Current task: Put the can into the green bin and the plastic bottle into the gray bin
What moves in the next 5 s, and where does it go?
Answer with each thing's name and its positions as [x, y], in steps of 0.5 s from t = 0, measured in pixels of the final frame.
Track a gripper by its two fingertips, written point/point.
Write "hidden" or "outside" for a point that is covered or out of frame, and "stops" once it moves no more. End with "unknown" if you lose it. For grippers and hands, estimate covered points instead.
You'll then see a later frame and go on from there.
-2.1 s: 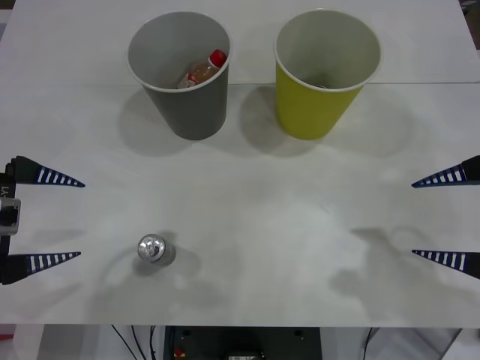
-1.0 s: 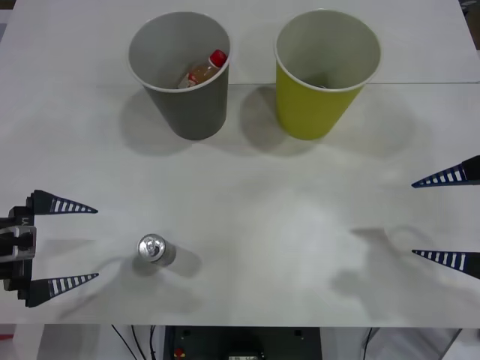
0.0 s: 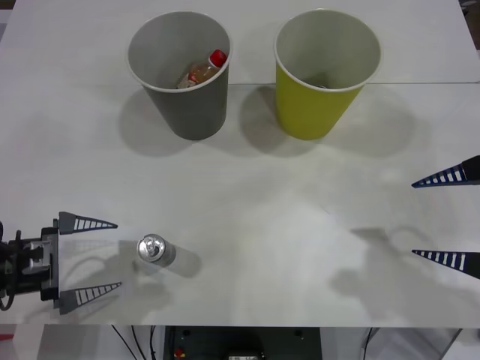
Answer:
black Pepsi can: [157, 250] [157, 250] [157, 250] [157, 250] [157, 250] [155, 244] [152, 234] [131, 219] [115, 200] [149, 183] [197, 146]
robot's left gripper: [119, 283]/[115, 230] [135, 283]/[128, 232] [151, 277]/[142, 228] [169, 271]/[159, 223] [184, 263]/[173, 221] [181, 246]/[179, 240] [169, 235]/[169, 232] [146, 221]/[145, 218] [128, 202]/[127, 198] [157, 188]/[156, 185] [205, 149]/[203, 146]

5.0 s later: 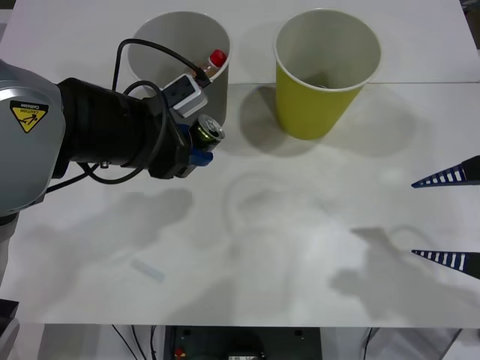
black Pepsi can: [197, 146] [232, 92] [273, 36] [306, 13] [326, 22] [317, 62] [307, 79] [304, 82] stops
robot's left gripper: [205, 149]/[203, 146] [242, 95]/[239, 91] [281, 37]/[279, 34] [316, 6]/[313, 3] [337, 13]/[335, 10] [354, 27]/outside [300, 31]/outside [218, 45]/outside [161, 92]/[149, 34] [111, 154]/[106, 93] [79, 197]/[81, 137]

